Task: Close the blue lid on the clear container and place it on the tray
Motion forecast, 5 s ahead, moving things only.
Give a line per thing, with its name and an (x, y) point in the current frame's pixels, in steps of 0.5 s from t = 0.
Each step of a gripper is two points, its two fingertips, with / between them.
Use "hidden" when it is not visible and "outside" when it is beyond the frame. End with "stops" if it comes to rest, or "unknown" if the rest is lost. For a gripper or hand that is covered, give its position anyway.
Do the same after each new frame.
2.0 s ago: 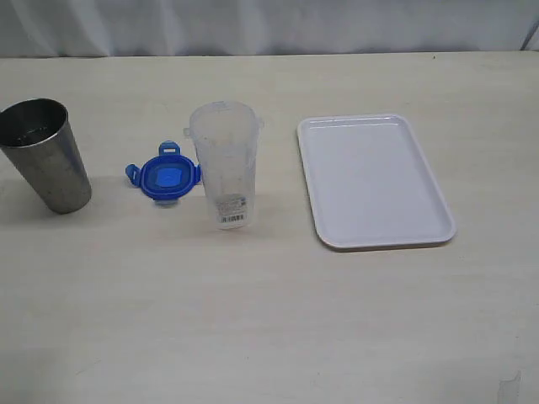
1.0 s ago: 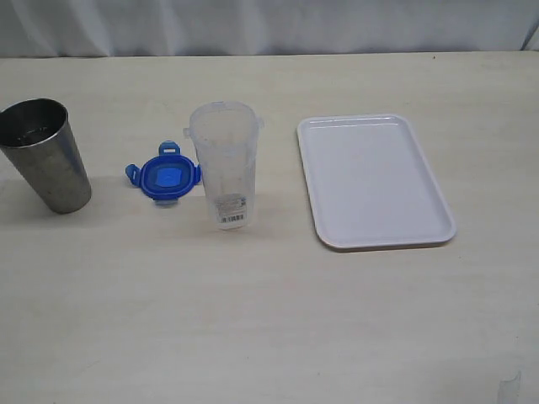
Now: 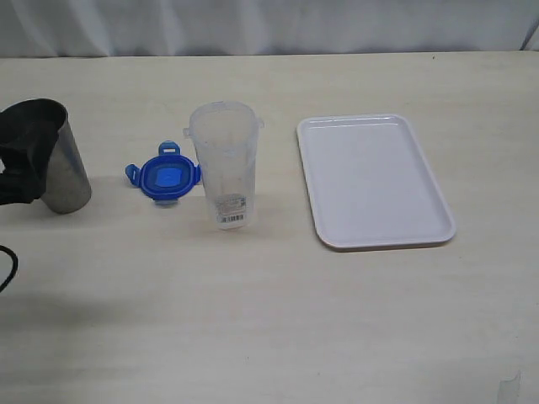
stainless steel cup: (46, 155) (46, 155) (46, 155) (46, 155) (46, 155) (46, 155) (46, 155) (46, 155) (61, 145) (86, 53) (134, 53)
black gripper: (52, 133)/(10, 120) (68, 151)/(21, 138) (83, 161)/(33, 145) (87, 158)/(38, 141) (88, 155)/(39, 138) (86, 154)/(39, 138) (84, 153)/(40, 139) (82, 152)/(40, 139) (99, 145)/(56, 130) (122, 57)/(77, 48) (168, 60)/(125, 47)

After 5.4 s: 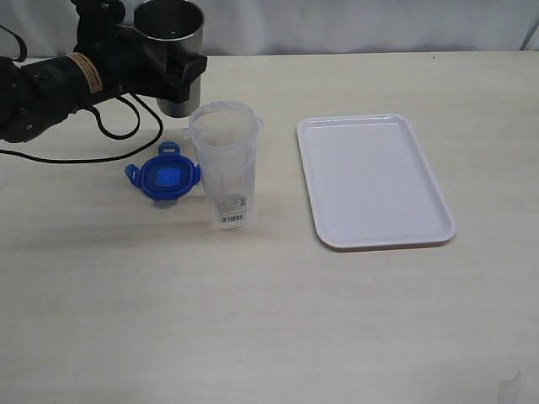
stainless steel cup: (172, 52) (181, 50) (190, 49) (199, 50) (204, 49) (202, 50) (203, 52) (208, 54) stops
black gripper: (204, 62)/(163, 45) (213, 62)/(171, 42) (221, 62)/(180, 39) (230, 72)/(190, 38) (235, 75)/(196, 36) (233, 77)/(194, 34) (232, 86)/(195, 30) (233, 95)/(199, 23) (232, 97)/(203, 18) (229, 97)/(207, 15) (226, 95)/(207, 14)

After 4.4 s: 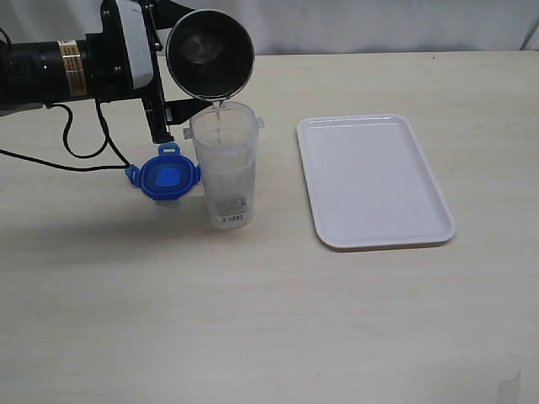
stainless steel cup: (210, 55) (209, 54) (205, 55) (204, 56) (203, 58) (204, 60) (204, 65) (205, 66) (203, 58) (202, 55) (202, 60)
black gripper: (229, 97)/(207, 15) (227, 96)/(207, 13) (221, 93)/(205, 14) (219, 94)/(205, 15) (218, 94)/(205, 16) (217, 96)/(207, 18) (214, 99)/(211, 22) (214, 99)/(211, 22) (217, 94)/(206, 17) (216, 90)/(205, 14) (212, 93)/(209, 15)

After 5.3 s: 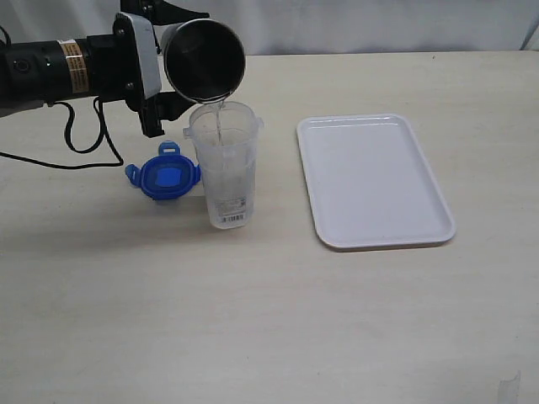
stainless steel cup: (202, 61) (194, 47) (162, 29) (128, 40) (114, 60) (105, 73) stops
black gripper: (211, 93)/(210, 15) (212, 75)/(196, 12) (194, 43)/(154, 14) (161, 39)/(117, 30) (145, 57)/(104, 49) (136, 68)/(95, 61) (136, 67)/(94, 60) (136, 63)/(92, 56) (137, 69)/(91, 60) (130, 84)/(81, 72) (113, 96)/(68, 83)

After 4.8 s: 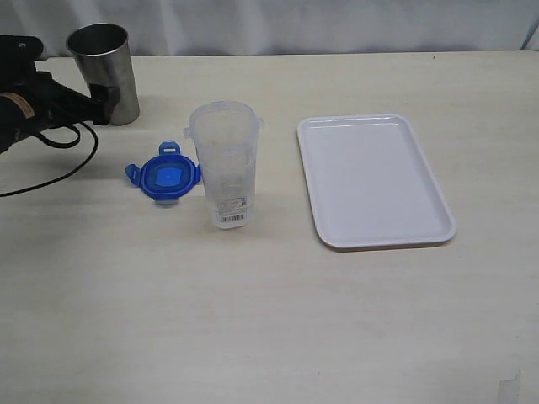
black gripper: (116, 93)/(67, 81) (109, 99)/(68, 85) (101, 104)/(69, 90) (122, 129)/(98, 130) (145, 152)/(128, 169) (152, 153)/(135, 171) (159, 153)/(142, 173) (164, 155)/(148, 175) (166, 160)/(151, 176) (168, 163)/(155, 177) (166, 166)/(157, 175)

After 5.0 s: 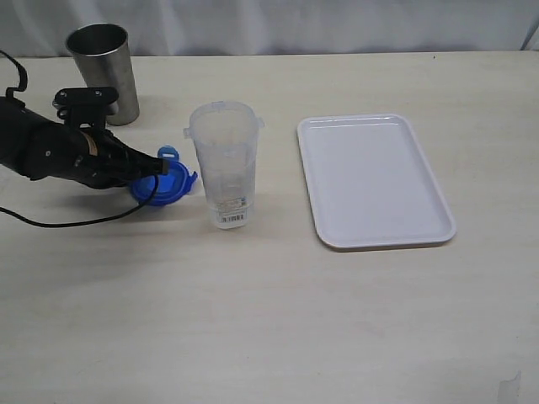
blue lid: (160, 179) (139, 157) (137, 119) (172, 59) (215, 50) (209, 70) (201, 56) (206, 56) (210, 56) (214, 58) (215, 68)
black gripper: (166, 166)/(157, 175) (156, 140)/(147, 147) (157, 107)/(148, 112) (180, 59)/(172, 62) (207, 31)/(201, 39) (203, 48)/(198, 56) (196, 29)/(190, 38) (200, 29)/(195, 38) (205, 29)/(199, 37) (209, 31)/(203, 39) (212, 42)/(206, 50)

